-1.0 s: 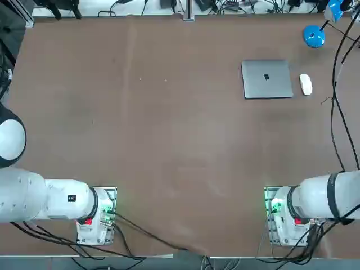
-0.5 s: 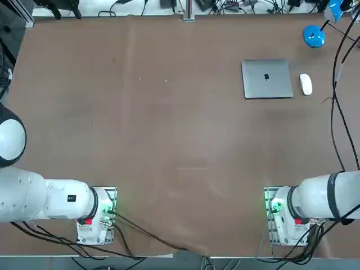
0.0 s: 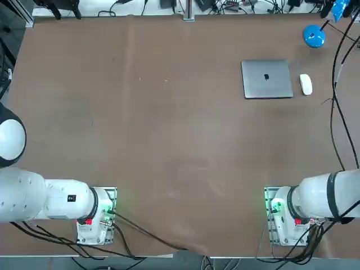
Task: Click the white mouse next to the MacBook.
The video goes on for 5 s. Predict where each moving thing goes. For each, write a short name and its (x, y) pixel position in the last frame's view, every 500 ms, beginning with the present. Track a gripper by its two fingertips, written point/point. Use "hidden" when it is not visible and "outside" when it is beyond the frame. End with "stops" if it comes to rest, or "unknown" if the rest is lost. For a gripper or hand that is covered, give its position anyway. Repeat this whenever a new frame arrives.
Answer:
right gripper: (323, 17)/(345, 16) (326, 29)/(345, 27) (324, 49)/(333, 49) (317, 64)/(322, 64) (310, 75)/(314, 75) (306, 82)/(309, 82) (303, 87)/(307, 87) (303, 90)/(306, 90) (303, 91)/(306, 91) (305, 84)/(311, 84) (309, 71)/(321, 70)

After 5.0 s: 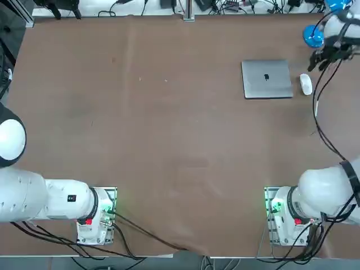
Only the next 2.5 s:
right gripper: (309, 71)/(321, 70) (319, 43)/(336, 41) (318, 17)/(338, 16) (314, 16)/(335, 15) (311, 15)/(332, 14) (309, 15)/(331, 13)

